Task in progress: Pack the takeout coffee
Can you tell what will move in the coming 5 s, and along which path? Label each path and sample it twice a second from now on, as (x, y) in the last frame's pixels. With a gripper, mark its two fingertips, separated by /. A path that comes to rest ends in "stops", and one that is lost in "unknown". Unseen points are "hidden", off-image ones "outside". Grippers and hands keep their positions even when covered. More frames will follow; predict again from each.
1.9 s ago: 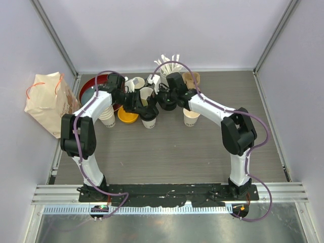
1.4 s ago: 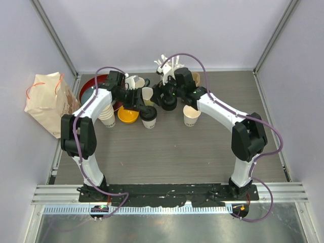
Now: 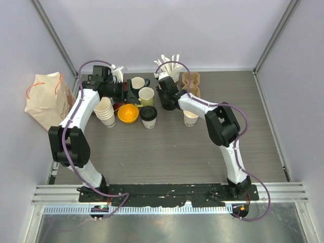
black plastic cup lid: (170, 103) (170, 102) (171, 101) (174, 100) (184, 105) (192, 110) (193, 111) stops
robot's left gripper: (131, 102)/(139, 101) (131, 103)/(139, 102) (131, 103)/(139, 102) (131, 103)/(139, 102) (135, 103)/(143, 104) (138, 106)/(146, 107) (138, 106)/(146, 107) (138, 106)/(146, 107) (138, 106)/(146, 107) (150, 107)/(157, 109) (182, 107)/(185, 108)
robot's right gripper: (162, 99)/(166, 98) (165, 100)/(165, 100) (164, 97)/(164, 97) (166, 98)/(166, 98) (183, 107)/(183, 107) (187, 109)/(188, 109) (189, 110)/(189, 110) (188, 110)/(188, 110) (183, 112)/(191, 109) (199, 98)/(204, 98) (207, 109)/(211, 110)

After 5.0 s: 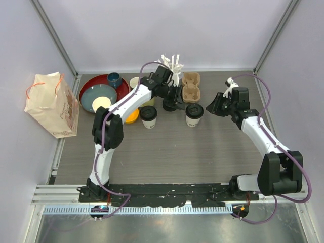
white paper coffee cup: (194, 116) (194, 116) (194, 116) (194, 115) (194, 115) (195, 115) (188, 117) (185, 118) (184, 118) stops
black plastic cup lid: (194, 111) (194, 111) (194, 110) (195, 110) (195, 110) (195, 110) (188, 112) (185, 113) (184, 113) stops
robot's left gripper: (182, 108)/(185, 108) (184, 107)/(187, 106) (184, 109)/(187, 109) (187, 110)/(188, 110) (187, 112)/(187, 112) (188, 113)/(188, 113) (181, 114)/(181, 114) (176, 115)/(177, 114) (174, 114)/(175, 113) (173, 113)/(175, 113) (176, 95)/(179, 95)
robot's right gripper: (207, 109)/(210, 109) (204, 110)/(207, 111) (203, 110)/(206, 110) (203, 109)/(204, 109) (203, 108)/(203, 108) (203, 108)/(203, 108) (196, 109)/(196, 109) (192, 110)/(192, 110) (191, 110)/(193, 110) (191, 110)/(196, 111) (193, 110)/(200, 110)

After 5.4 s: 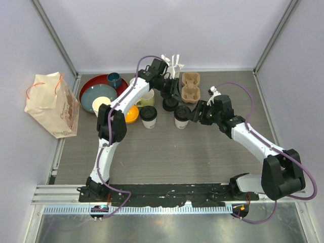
robot's left gripper: (178, 101)/(182, 101) (179, 106)/(182, 106) (173, 109)/(176, 109) (171, 113)/(174, 113) (171, 113)/(174, 113) (174, 113)/(174, 113) (174, 114)/(174, 114) (174, 114)/(174, 113) (174, 113)/(174, 113) (171, 108)/(174, 109) (166, 104)/(169, 105)
robot's right gripper: (188, 117)/(196, 119) (186, 114)/(191, 115) (183, 110)/(188, 111) (185, 111)/(189, 111) (184, 112)/(189, 111) (185, 112)/(189, 111) (185, 112)/(189, 112) (185, 113)/(189, 112) (185, 113)/(189, 112) (185, 113)/(190, 113) (185, 114)/(193, 114)

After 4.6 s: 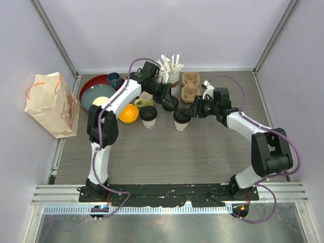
white paper coffee cup: (181, 120) (181, 121) (181, 121) (181, 121) (181, 121) (183, 120) (175, 119) (166, 117) (166, 115) stops
black plastic cup lid: (182, 115) (182, 116) (182, 116) (182, 116) (182, 116) (183, 115) (175, 114) (167, 112) (166, 109) stops
robot's left gripper: (170, 106)/(173, 107) (165, 103)/(168, 104) (157, 103)/(162, 104) (137, 106)/(144, 108) (135, 110)/(142, 112) (135, 110)/(142, 112) (134, 110)/(140, 112) (132, 110)/(139, 111) (127, 107)/(135, 110) (77, 93)/(93, 94) (50, 99)/(68, 98)
robot's right gripper: (185, 113)/(190, 113) (185, 113)/(194, 113) (184, 108)/(193, 105) (175, 117)/(180, 112) (176, 119)/(180, 115) (178, 119)/(180, 117) (170, 117)/(171, 116) (161, 114)/(162, 113) (158, 117)/(165, 110) (156, 112)/(166, 103) (158, 112)/(168, 102)

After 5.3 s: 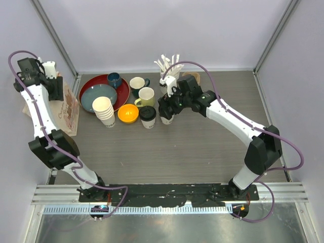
paper bag with orange handles: (53, 105) (48, 101) (41, 59) (123, 40) (197, 94) (215, 110) (219, 112) (223, 114) stops
robot's left gripper: (51, 99)/(62, 99) (52, 98)/(52, 98) (49, 71)/(49, 71) (120, 58)/(120, 58) (194, 111)/(194, 112) (214, 122)/(214, 123) (218, 110)/(216, 122) (208, 91)/(210, 114) (125, 77)/(141, 88) (93, 98)/(111, 103) (94, 101)/(112, 105)
robot's right gripper: (160, 115)/(170, 105) (163, 115)/(173, 105) (167, 113)/(178, 103) (200, 90)/(215, 90) (270, 88)/(287, 101) (270, 90)/(286, 102) (266, 87)/(282, 99) (254, 75)/(271, 83) (186, 63)/(197, 62) (176, 81)/(180, 80) (179, 89)/(184, 88)

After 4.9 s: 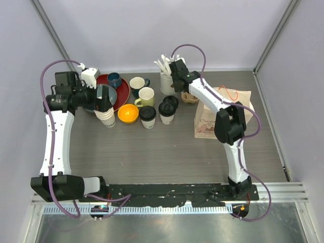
paper bag with orange handles: (223, 114) (223, 114) (223, 114) (223, 114) (224, 114) (224, 114) (224, 114) (224, 114) (228, 113) (233, 112) (235, 112)
brown cardboard cup carrier: (191, 87) (191, 87) (191, 89) (190, 92) (190, 95) stops
robot's right gripper: (179, 89)/(183, 88) (181, 94)/(186, 93) (182, 95)/(185, 94) (185, 100)/(186, 100) (184, 105)/(186, 105) (185, 105)/(185, 105) (186, 102)/(186, 102) (186, 102)/(186, 102) (186, 100)/(192, 98) (193, 101)/(199, 99) (195, 102)/(199, 101)

